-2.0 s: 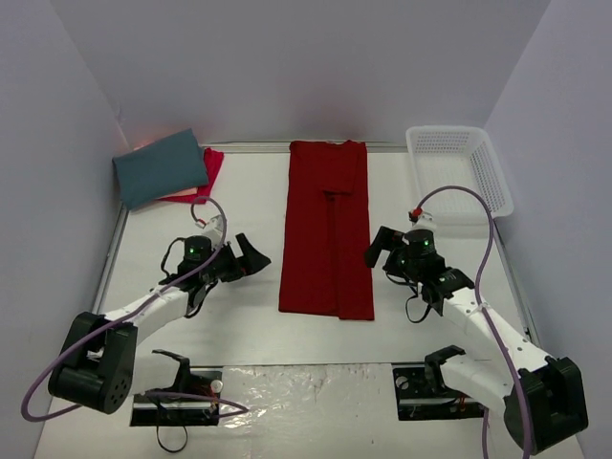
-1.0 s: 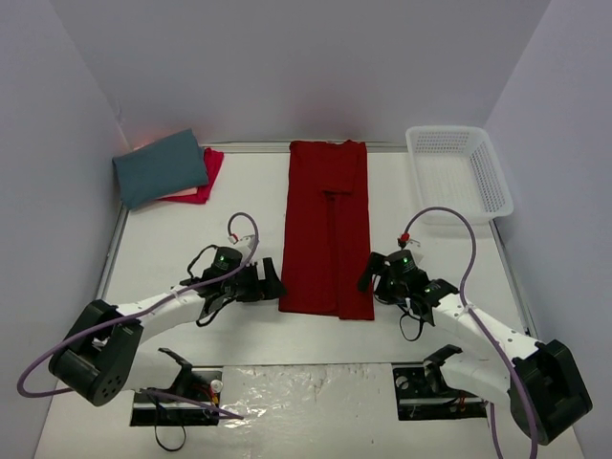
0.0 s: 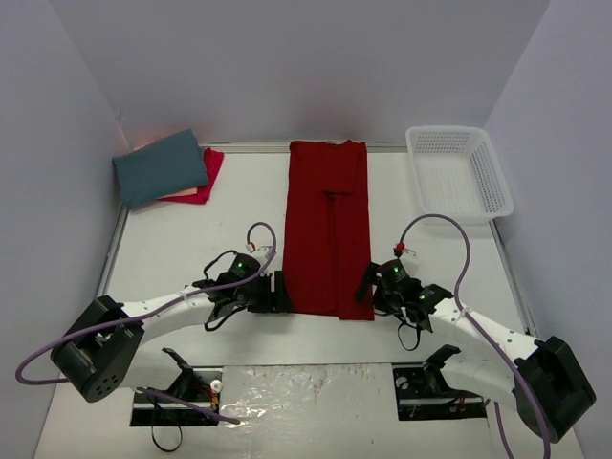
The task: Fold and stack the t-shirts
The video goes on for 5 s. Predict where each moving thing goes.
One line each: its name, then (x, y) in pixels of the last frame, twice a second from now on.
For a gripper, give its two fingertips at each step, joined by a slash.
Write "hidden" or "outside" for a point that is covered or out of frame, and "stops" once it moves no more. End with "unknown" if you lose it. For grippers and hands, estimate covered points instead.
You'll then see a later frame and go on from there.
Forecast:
left gripper: (293, 308)/(274, 310) (296, 306)/(281, 307) (292, 308)/(285, 309) (294, 307)/(290, 309) (291, 307)/(288, 309) (289, 307)/(286, 310) (287, 307)/(284, 310) (286, 308)/(284, 311) (286, 309)/(284, 311) (284, 310)/(282, 313) (281, 311)/(279, 314)
right gripper: (358, 300)/(377, 306) (356, 303)/(375, 307) (355, 303)/(374, 307) (354, 303)/(373, 308) (354, 305)/(371, 311) (355, 306)/(370, 313) (355, 307)/(369, 315) (359, 310)/(368, 316) (363, 313)/(367, 318) (364, 315)/(367, 319) (364, 319)/(367, 322)

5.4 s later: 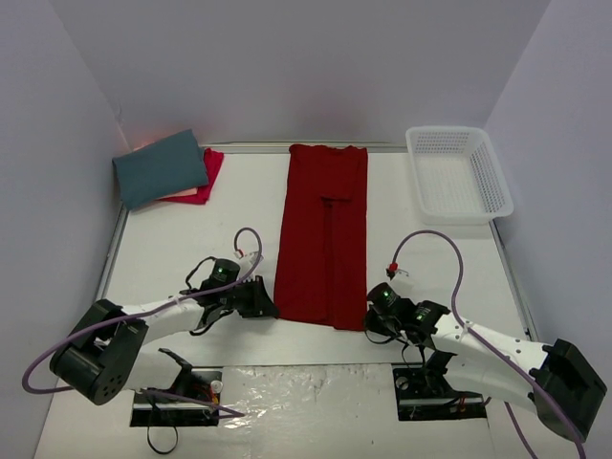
dark red t-shirt: (323, 238) (322, 242) (320, 246) (321, 245) (321, 243) (323, 236) (324, 228) (325, 221) stops
left gripper: (279, 313)/(277, 316) (278, 313)/(276, 316) (275, 318)/(273, 321) (276, 311)/(274, 314) (277, 301)/(275, 304) (278, 286)/(276, 289) (278, 271)/(276, 274) (279, 256)/(277, 258) (287, 241)/(285, 243) (290, 232)/(288, 234) (291, 223)/(289, 225)
right gripper: (364, 322)/(366, 325) (356, 327)/(358, 330) (345, 331)/(347, 334) (342, 330)/(344, 333) (340, 327)/(341, 330) (342, 305)/(344, 308) (345, 281)/(347, 284) (348, 258)/(350, 261) (358, 238)/(360, 241) (363, 232)/(365, 235) (364, 227)/(366, 230)

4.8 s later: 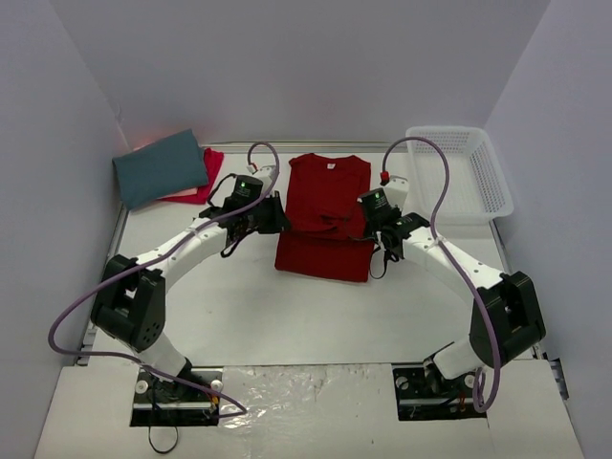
left gripper: (291, 227)/(289, 229) (291, 221)/(289, 224) (291, 218)/(289, 221) (291, 215)/(289, 218) (291, 214)/(289, 217) (291, 214)/(289, 217) (296, 217)/(286, 219) (296, 216)/(283, 217) (292, 222)/(278, 224) (293, 236)/(282, 239) (297, 252)/(287, 254)
right gripper: (365, 229)/(367, 232) (362, 224)/(364, 227) (360, 220)/(362, 223) (360, 217)/(362, 219) (359, 217)/(361, 220) (359, 216)/(362, 219) (357, 216)/(366, 220) (354, 212)/(368, 216) (347, 221)/(363, 225) (338, 233)/(355, 238) (329, 246)/(347, 251)

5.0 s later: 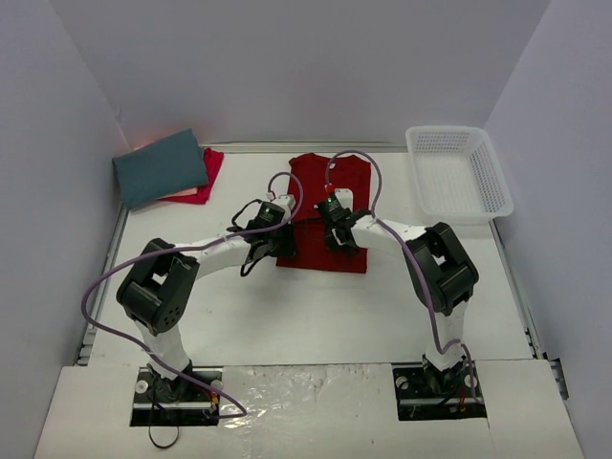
left gripper: (297, 253)/(288, 255) (296, 254)/(290, 256) (296, 255)/(292, 258) (295, 256)/(293, 258) (295, 256)/(293, 258) (294, 254)/(291, 257) (287, 248)/(284, 251) (279, 249)/(276, 252) (276, 250)/(273, 253) (274, 251)/(271, 253) (275, 248)/(265, 252)
right gripper: (328, 247)/(346, 251) (323, 237)/(342, 244) (321, 229)/(339, 237) (323, 217)/(339, 225) (323, 205)/(338, 213) (324, 194)/(338, 203) (318, 218)/(335, 226) (311, 221)/(329, 230) (312, 209)/(330, 217) (315, 196)/(332, 203) (323, 202)/(342, 208)

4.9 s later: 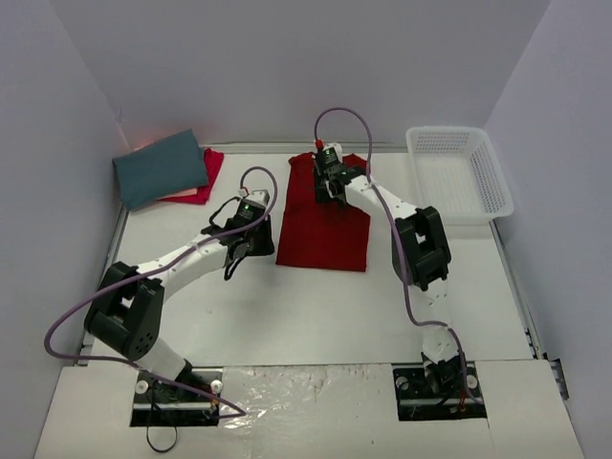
left gripper: (274, 251)/(268, 253) (276, 254)/(265, 258) (277, 261)/(266, 265) (280, 261)/(270, 264) (282, 259)/(275, 263) (280, 260)/(278, 263) stops
right gripper: (318, 201)/(336, 206) (339, 227)/(357, 232) (357, 257)/(373, 261) (356, 264)/(371, 267) (356, 265)/(370, 269) (358, 266)/(370, 270) (359, 271)/(367, 273) stops

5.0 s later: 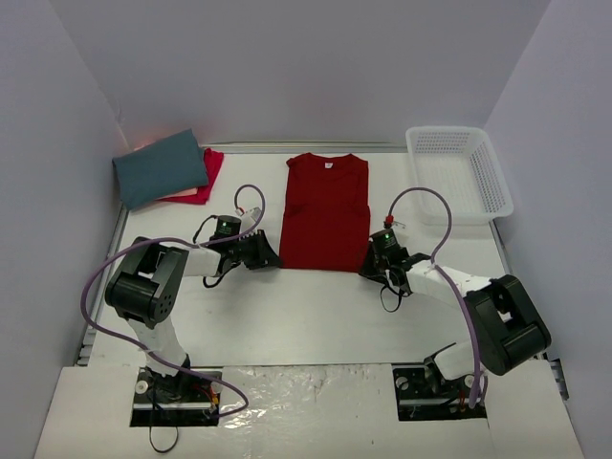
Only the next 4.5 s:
dark red t-shirt: (325, 212) (325, 212) (325, 212) (325, 212) (325, 212) (326, 221) (322, 237) (320, 248) (316, 256) (312, 263)
left gripper: (283, 263)/(281, 266) (284, 263)/(282, 266) (284, 263)/(282, 266) (285, 263)/(283, 266) (285, 263)/(283, 266) (285, 269)/(283, 272) (282, 279)/(280, 282) (271, 289)/(269, 292) (263, 291)/(261, 294) (256, 292)/(254, 295)
right gripper: (360, 272)/(362, 274) (361, 269)/(364, 272) (360, 267)/(363, 269) (358, 265)/(361, 268) (359, 264)/(362, 267) (365, 272)/(368, 275) (367, 285)/(369, 288) (365, 292)/(367, 295) (361, 297)/(363, 300) (347, 302)/(349, 305)

